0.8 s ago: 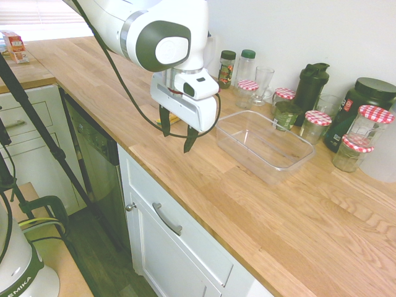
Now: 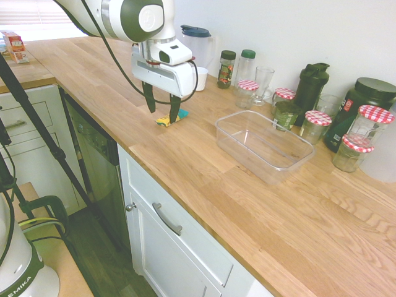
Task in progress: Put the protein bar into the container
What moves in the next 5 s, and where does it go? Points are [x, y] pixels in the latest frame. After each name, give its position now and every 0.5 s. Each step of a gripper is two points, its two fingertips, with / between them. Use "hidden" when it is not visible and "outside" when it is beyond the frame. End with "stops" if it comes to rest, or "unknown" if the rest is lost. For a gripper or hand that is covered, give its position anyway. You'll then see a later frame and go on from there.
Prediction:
yellow and teal protein bar: [171, 118] [171, 118] [171, 118] [171, 118] [172, 118] [173, 119] [180, 105] [207, 93] [254, 109] [257, 121] [261, 134]
gripper: [173, 119]/[154, 110] [178, 113]/[159, 106] [179, 121]/[161, 115] [180, 120]/[162, 114] [183, 120]/[165, 113] [183, 120]/[171, 115] [184, 115]/[177, 112] [221, 82]/[213, 78] [266, 115]/[257, 109] [272, 137]/[264, 131] [271, 144]/[262, 138]

